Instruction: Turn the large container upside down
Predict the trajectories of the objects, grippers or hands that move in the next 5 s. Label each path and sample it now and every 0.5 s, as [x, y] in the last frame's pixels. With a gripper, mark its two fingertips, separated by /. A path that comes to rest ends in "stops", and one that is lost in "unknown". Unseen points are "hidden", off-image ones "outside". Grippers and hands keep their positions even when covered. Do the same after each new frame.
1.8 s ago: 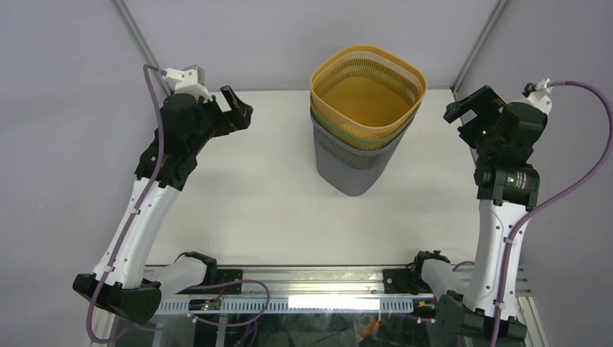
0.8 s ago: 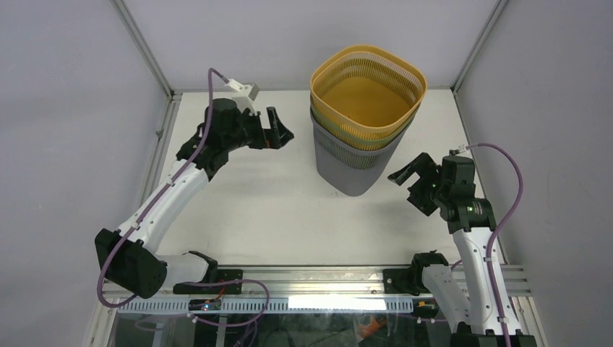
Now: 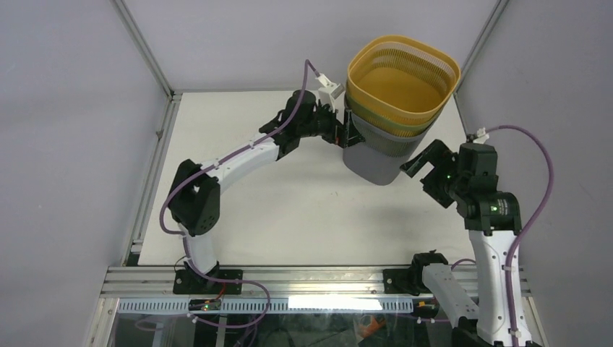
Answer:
yellow basket: [397, 105] [410, 102] [410, 102] [410, 100] [410, 94] [414, 78] [413, 90] [409, 101] [407, 104] [407, 104] [401, 101]
green basket: [393, 113] [406, 109] [406, 109] [405, 109] [404, 108] [405, 104] [404, 103] [403, 107] [402, 109] [402, 109] [397, 107]
grey basket: [389, 123] [401, 119] [401, 119] [401, 119] [400, 119] [400, 117] [400, 115] [398, 117] stops
robot's left gripper: [347, 130]/[365, 138] [352, 129]/[370, 138] [314, 122]/[336, 133] [308, 129]/[330, 140] [306, 123]/[329, 133] [295, 75]/[322, 88] [290, 32]/[319, 67] [305, 45]/[333, 64] [308, 90]/[334, 100] [309, 94]/[334, 104] [310, 96]/[335, 106]
robot's right gripper: [402, 167]/[425, 187] [453, 98]/[478, 124] [457, 97]/[467, 108] [465, 95]/[465, 95] [473, 67]/[473, 67] [487, 41]/[487, 41] [490, 19]/[490, 19] [473, 26]/[490, 38] [458, 83]/[477, 95] [462, 89]/[468, 93] [458, 89]/[458, 89]

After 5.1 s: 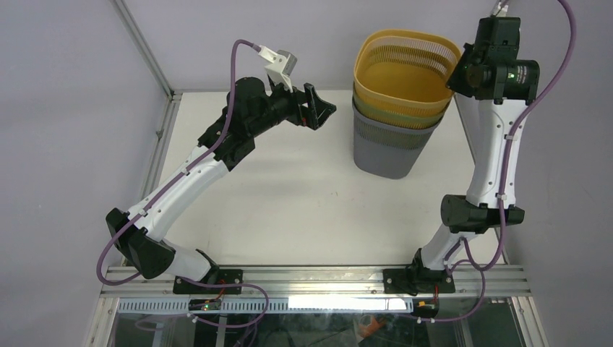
yellow basket: [398, 100] [409, 78] [393, 35] [327, 43] [275, 112] [270, 134] [269, 143] [269, 143] [269, 143] [267, 143] [273, 136]
green basket: [395, 106] [397, 101] [396, 102] [396, 104] [397, 104] [397, 104] [402, 102] [427, 95] [433, 93] stops
grey basket: [392, 117] [393, 113] [392, 112] [392, 112] [393, 112] [393, 112] [398, 110] [422, 103] [428, 102] stops
robot's left gripper: [310, 96]/[335, 106] [308, 92]/[333, 103] [270, 69]/[302, 82] [217, 115]/[250, 112] [175, 158]/[200, 138] [189, 141]/[218, 123] [199, 135]/[230, 120] [212, 127]/[243, 115] [260, 103]/[293, 103] [303, 133]/[324, 136] [310, 122]/[311, 122]
robot's right gripper: [456, 86]/[456, 86] [475, 61]/[475, 61] [516, 8]/[516, 8] [433, 4]/[433, 4] [326, 81]/[326, 81] [315, 109]/[318, 109] [320, 93]/[346, 98] [346, 76]/[374, 81] [343, 97]/[374, 100] [384, 91]/[415, 101] [375, 98]/[405, 108]

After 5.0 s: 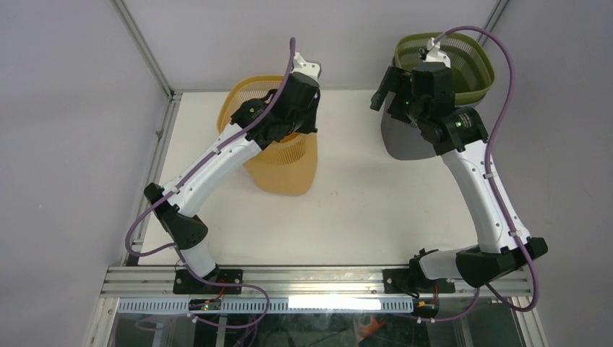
yellow basket: [273, 135] [274, 132] [277, 138] [281, 146] [281, 147] [293, 142] [307, 140] [309, 155] [296, 181] [274, 200] [271, 199]
robot's left gripper: [310, 120]/[311, 120] [268, 96]/[269, 95] [243, 112]/[243, 112] [244, 122]/[244, 122] [248, 136]/[253, 130] [264, 128]/[272, 122] [270, 123]/[282, 115] [268, 130]/[286, 120] [273, 142]/[294, 136] [272, 129]/[293, 124] [238, 88]/[261, 80]
robot's right gripper: [375, 98]/[405, 108] [378, 99]/[407, 109] [337, 146]/[357, 157] [321, 150]/[335, 158] [324, 144]/[330, 147] [338, 140]/[343, 142] [343, 123]/[348, 125] [322, 110]/[326, 112] [294, 116]/[299, 117] [296, 120]/[307, 122] [344, 173]/[361, 167]

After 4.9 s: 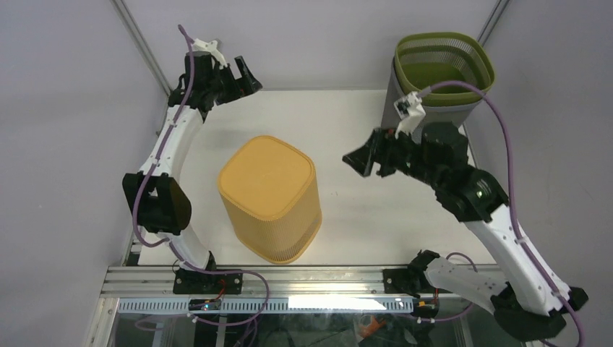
yellow basket: [271, 199] [267, 197] [244, 184] [235, 178] [235, 177] [234, 173] [215, 145] [216, 134] [216, 133] [204, 114] [193, 94]
robot's left gripper: [239, 94]/[262, 86] [230, 82]/[252, 90] [234, 106]/[256, 109] [262, 125]/[283, 129] [259, 140]/[275, 141] [256, 134]/[263, 134] [227, 94]/[235, 94] [236, 84]/[255, 86] [231, 147]/[254, 146] [192, 146]/[212, 138] [159, 111]/[179, 100]
robot's right gripper: [342, 157]/[361, 153] [323, 218]/[331, 209] [275, 171]/[287, 169] [311, 151]/[329, 155] [323, 155]/[342, 160] [321, 157]/[340, 162] [324, 159]/[343, 164] [323, 160]/[343, 165] [320, 161]/[340, 165] [320, 160]/[339, 162] [324, 157]/[343, 159]

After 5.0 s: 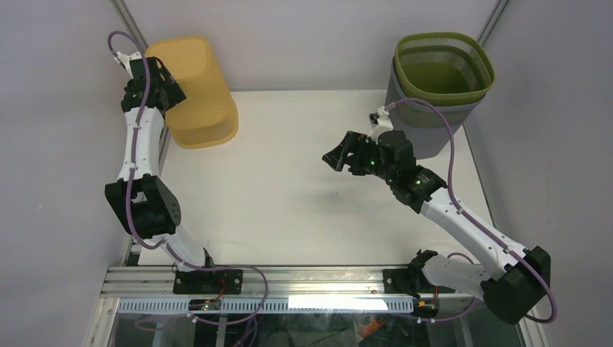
green basket: [433, 93] [433, 93] [433, 93] [433, 93] [432, 99] [433, 101] [434, 103] [424, 106] [380, 115] stops
grey basket: [428, 102] [428, 102] [428, 102] [428, 102] [428, 107] [429, 110] [429, 112] [419, 116] [375, 125] stops
robot's left gripper: [158, 108]/[177, 97] [227, 104]/[252, 98] [280, 148]/[308, 149] [287, 154]/[314, 156] [290, 153]/[316, 155] [291, 153]/[317, 155] [292, 154]/[318, 157] [294, 152]/[320, 154] [320, 115]/[339, 108] [331, 125]/[344, 114] [338, 126]/[346, 118]
robot's right gripper: [324, 157]/[344, 159] [329, 107]/[356, 104] [387, 70]/[420, 70] [411, 75]/[423, 75] [398, 77]/[413, 76] [399, 68]/[418, 68] [393, 81]/[403, 80] [383, 86]/[383, 86] [351, 97]/[351, 97] [345, 100]/[345, 100] [343, 102]/[344, 101]

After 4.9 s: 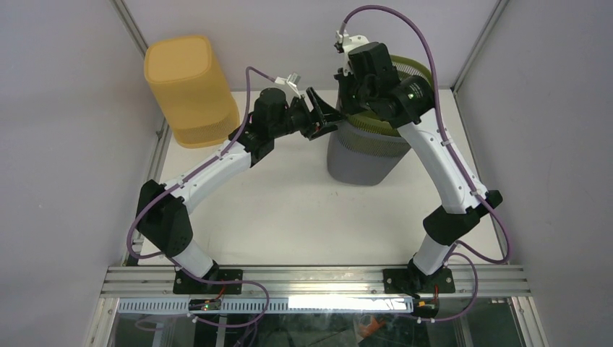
green basket: [376, 116] [387, 103] [407, 58] [410, 46] [410, 49] [387, 56] [345, 79] [319, 125] [303, 152] [302, 153] [297, 151]
grey basket: [373, 126] [377, 123] [383, 118] [401, 113] stops
robot's left gripper: [337, 126]/[346, 117] [339, 131]/[346, 124] [344, 126]/[351, 119] [367, 107]/[372, 102] [337, 109]/[352, 99] [308, 93]/[322, 83] [216, 73]/[231, 58] [188, 75]/[207, 59] [215, 76]/[236, 65] [283, 84]/[314, 88] [314, 139]/[340, 156]
robot's right gripper: [344, 101]/[344, 101] [341, 98]/[341, 98] [365, 54]/[366, 54] [395, 30]/[395, 30] [411, 37]/[411, 36] [401, 32]/[401, 32] [350, 40]/[350, 40] [290, 115]/[291, 115] [269, 124]/[293, 102] [356, 76]/[391, 73] [396, 74]/[428, 84]

